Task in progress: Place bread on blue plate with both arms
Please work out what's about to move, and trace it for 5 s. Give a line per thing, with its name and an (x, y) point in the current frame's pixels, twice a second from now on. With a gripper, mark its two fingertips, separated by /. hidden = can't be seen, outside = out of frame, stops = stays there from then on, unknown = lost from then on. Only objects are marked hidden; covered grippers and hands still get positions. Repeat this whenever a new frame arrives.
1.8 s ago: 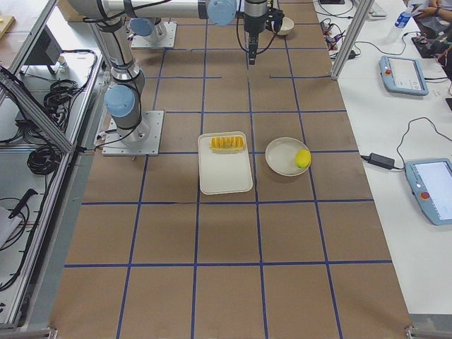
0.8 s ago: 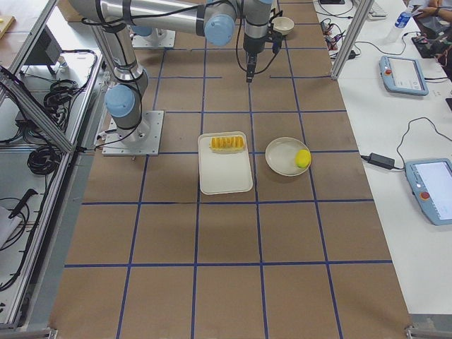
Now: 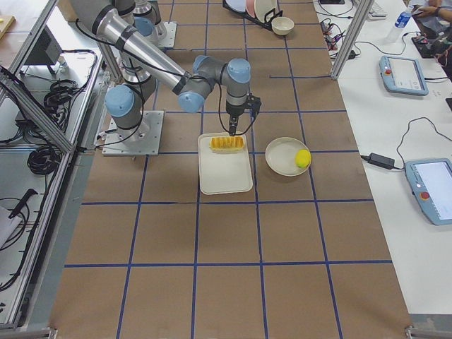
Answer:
yellow ridged bread: (227, 143) (227, 143) (227, 143) (227, 143) (227, 143) (227, 143) (227, 143) (230, 142) (233, 140) (235, 127) (236, 107)
robot's right gripper: (235, 120)/(233, 134) (230, 130)/(228, 143) (228, 132)/(228, 145) (227, 133)/(229, 146) (226, 135)/(228, 148) (224, 138)/(227, 152) (222, 139)/(224, 152) (223, 145)/(223, 148) (229, 143)/(229, 145) (237, 130)/(238, 133) (232, 108)/(232, 111)

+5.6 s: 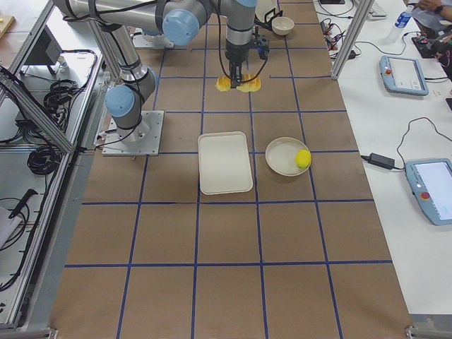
yellow ridged bread: (238, 83) (243, 75) (248, 67) (252, 60) (252, 59) (256, 59) (260, 61) (262, 66) (259, 68) (255, 70) (252, 72)
robot's left gripper: outside (246, 23)/(246, 23) (254, 49)/(254, 49) (259, 60)/(259, 60) (264, 44)/(262, 47) (263, 3)/(259, 12) outside/(251, 2) outside outside outside outside
robot's right gripper: (233, 85)/(234, 88) (243, 67)/(243, 69) (247, 63)/(247, 65) (246, 64)/(246, 66) (248, 63)/(248, 65) (252, 58)/(252, 60) (259, 64)/(259, 65) (257, 68)/(257, 70) (253, 71)/(253, 73) (249, 73)/(249, 74) (249, 70)/(249, 75)

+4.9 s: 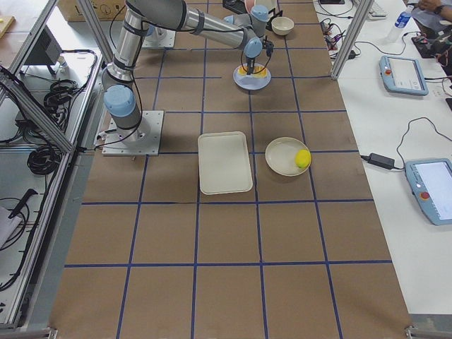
robot's right gripper: (249, 72)/(249, 74) (249, 66)/(250, 76) (253, 62)/(253, 73) (267, 53)/(266, 66) (280, 50)/(280, 63) (276, 41)/(272, 55) (273, 41)/(269, 55) (262, 31)/(259, 45) (262, 33)/(259, 47) stops

